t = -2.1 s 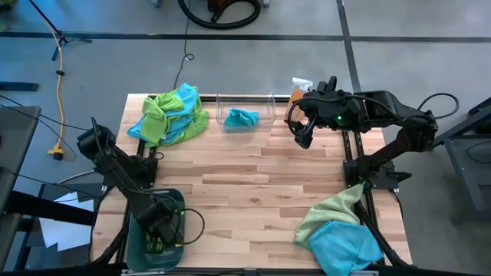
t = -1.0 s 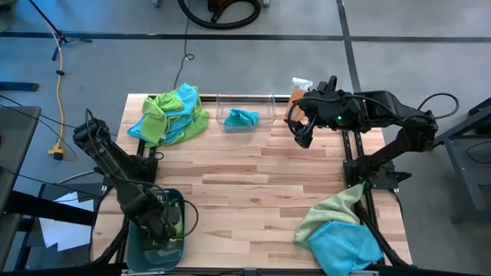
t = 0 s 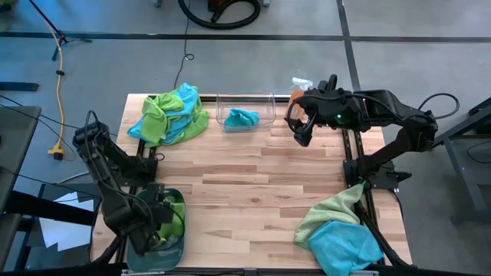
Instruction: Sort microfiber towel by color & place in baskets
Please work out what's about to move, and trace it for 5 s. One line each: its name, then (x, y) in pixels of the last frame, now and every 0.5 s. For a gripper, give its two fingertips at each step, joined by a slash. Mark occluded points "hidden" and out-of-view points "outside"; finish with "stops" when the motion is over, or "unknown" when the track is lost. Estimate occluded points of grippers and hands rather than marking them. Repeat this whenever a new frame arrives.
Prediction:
green microfiber towel: (160, 115) (160, 115) (160, 115) (160, 115) (160, 115) (160, 115) (160, 115) (160, 115) (159, 108) (170, 81) (190, 102)
robot's left gripper: (165, 202)/(164, 215) (179, 182)/(181, 197) (204, 139)/(209, 150) (222, 132)/(226, 141) (219, 115)/(223, 124) (174, 100)/(182, 108) (172, 103)/(180, 110) (175, 104)/(176, 105) (170, 82)/(170, 82) (149, 47)/(149, 47) (171, 63)/(171, 63)
robot's right gripper: (285, 118)/(294, 102) (283, 116)/(292, 100) (285, 116)/(294, 100) (289, 123)/(297, 107) (289, 108)/(300, 97) (294, 93)/(306, 82) (296, 92)/(306, 80) (296, 92)/(306, 80) (294, 91)/(305, 78) stops

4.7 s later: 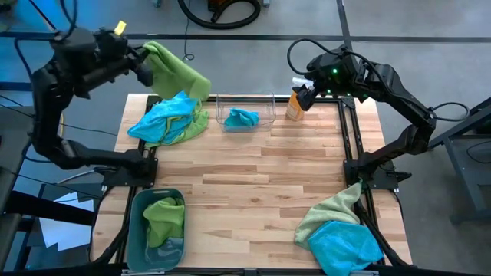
green microfiber towel: (176, 75) (199, 119) (187, 189) (162, 213) (143, 222) (150, 221) (160, 222) (164, 224) (165, 226) (165, 228) (164, 230)
robot's left gripper: (152, 46)/(152, 46) (180, 85)/(180, 85) (171, 165)/(171, 165) (141, 194)/(141, 194) (114, 218)/(114, 218) (105, 221)/(105, 221) (155, 214)/(155, 214) (153, 223)/(153, 223) (160, 217)/(160, 217) (167, 223)/(167, 223) (167, 226)/(167, 231)
robot's right gripper: (293, 89)/(305, 78) (292, 93)/(302, 81) (289, 101)/(296, 88) (288, 100)/(296, 89) (286, 103)/(295, 91) (285, 102)/(293, 90) (284, 101)/(292, 89) (284, 100)/(293, 88) (280, 100)/(289, 89) (276, 103)/(285, 91) (276, 103)/(285, 91)

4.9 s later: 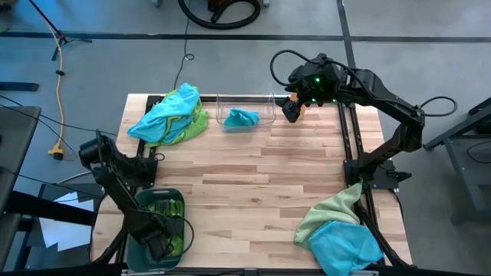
blue microfiber towel: (343, 246) (343, 246) (343, 246) (343, 246) (343, 246) (343, 246) (343, 246) (343, 246) (343, 246) (342, 247) (331, 245)
robot's left gripper: (167, 227)/(167, 229) (165, 227)/(164, 235) (153, 224)/(151, 233) (188, 153)/(191, 161) (225, 138)/(227, 146) (215, 129)/(218, 137) (206, 132)/(208, 140) (206, 133)/(208, 142) stops
robot's right gripper: (276, 103)/(285, 91) (276, 103)/(285, 91) (277, 103)/(285, 90) (284, 122)/(289, 108) (291, 142)/(292, 126) (302, 156)/(303, 141) (305, 219)/(312, 207) (327, 250)/(342, 243) (325, 247)/(339, 240) (331, 243)/(333, 243) (333, 244)/(333, 244)

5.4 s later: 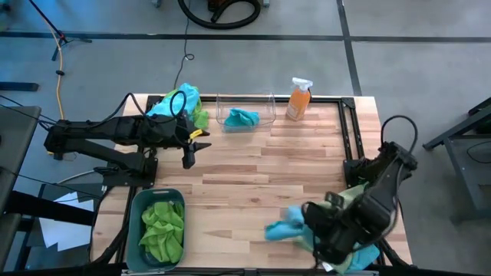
blue microfiber towel: (295, 226) (258, 199) (234, 175) (272, 150) (255, 122) (240, 105) (244, 111) stops
robot's left gripper: (209, 135)/(211, 144) (200, 149)/(199, 157) (200, 141)/(199, 150) (212, 118)/(214, 126) (218, 103)/(222, 110) (208, 99)/(211, 106) (195, 96)/(198, 104) (196, 101)/(198, 110) (196, 103)/(199, 111) (196, 103)/(199, 112) (195, 106)/(199, 114)
robot's right gripper: (313, 227)/(314, 227) (259, 200)/(259, 200) (238, 168)/(238, 168) (276, 142)/(276, 142) (261, 106)/(261, 106) (247, 96)/(247, 96) (247, 102)/(247, 102) (248, 116)/(248, 116) (246, 120)/(250, 119) (246, 116)/(256, 112) (250, 99)/(259, 92)

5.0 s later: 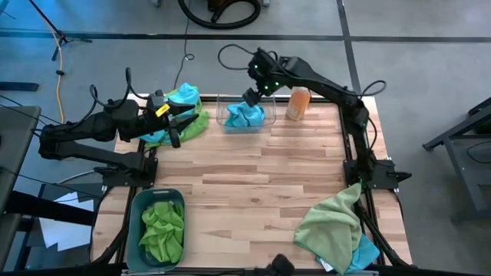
robot's left gripper: (195, 106)/(199, 114) (199, 109)/(202, 116) (199, 109)/(203, 116) (201, 110)/(204, 117) (201, 110)/(205, 118) (199, 114)/(203, 121) (178, 106)/(184, 111) (174, 110)/(180, 114) stops
robot's right gripper: (250, 99)/(259, 92) (264, 130)/(270, 118) (274, 150)/(278, 140) (269, 147)/(270, 136) stops

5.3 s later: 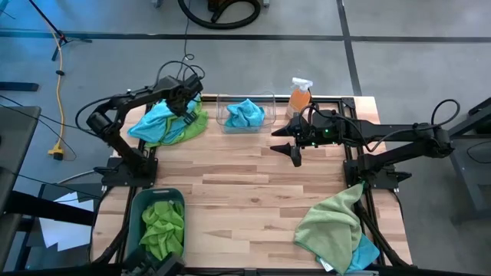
blue microfiber towel: (165, 114) (168, 101) (191, 64) (218, 67) (227, 83) (236, 99) (242, 111) stops
robot's left gripper: (176, 111)/(176, 111) (168, 84)/(168, 84) (169, 34)/(169, 34) (227, 28)/(227, 28) (251, 59)/(251, 59) (245, 93)/(245, 93) (238, 98)/(238, 98) (244, 113)/(244, 113) (244, 118)/(244, 118) (245, 116)/(248, 116) (243, 115)/(250, 117)
robot's right gripper: (270, 148)/(272, 135) (270, 147)/(272, 134) (270, 146)/(272, 134) (279, 138)/(280, 126) (285, 138)/(285, 126) (285, 138)/(286, 126) (285, 133)/(288, 122) stops

